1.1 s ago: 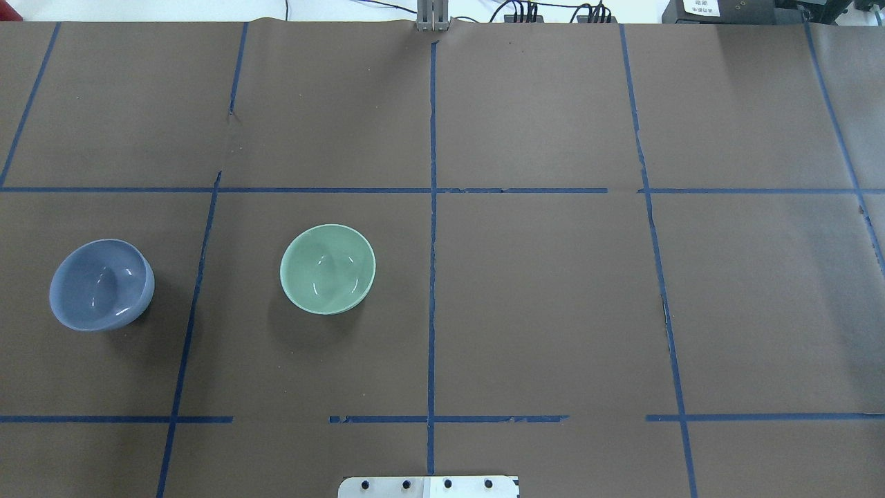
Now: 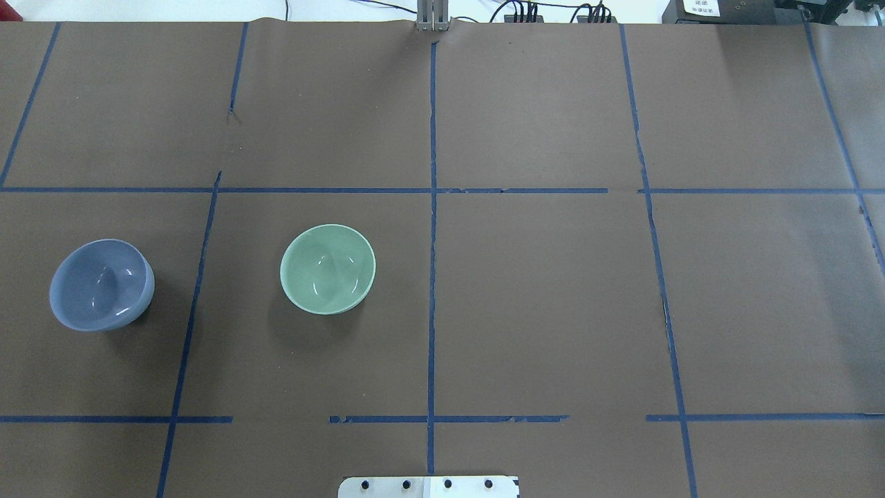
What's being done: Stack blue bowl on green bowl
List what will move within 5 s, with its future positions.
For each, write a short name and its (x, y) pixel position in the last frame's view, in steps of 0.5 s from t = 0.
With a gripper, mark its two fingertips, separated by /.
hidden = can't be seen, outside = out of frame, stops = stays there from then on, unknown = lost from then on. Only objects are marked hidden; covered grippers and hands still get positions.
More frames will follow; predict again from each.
blue bowl: (102, 285) (102, 285) (102, 285) (105, 280) (107, 276) (149, 271) (222, 265) (295, 260) (329, 257) (328, 265) (328, 267)
robot's left gripper: outside outside (10, 267)/(64, 262) (40, 283)/(78, 279) (61, 287)/(65, 286) (65, 275)/(68, 275) (137, 253)/(140, 252) (260, 279)/(263, 278) (285, 283)/(287, 282) (286, 292)/(288, 291) (287, 293)/(290, 292)

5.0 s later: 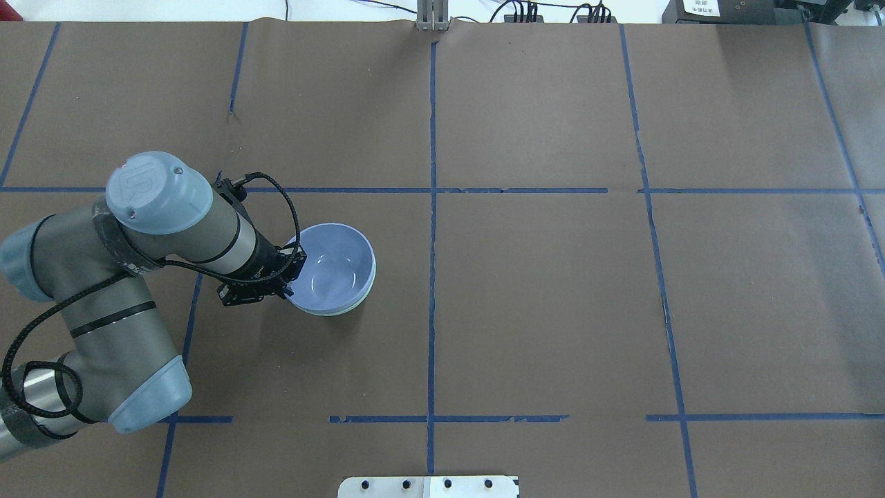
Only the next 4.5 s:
robot's left gripper: (287, 293)/(290, 292) (263, 290)/(300, 269) (129, 243)/(188, 229) outside outside outside outside stops

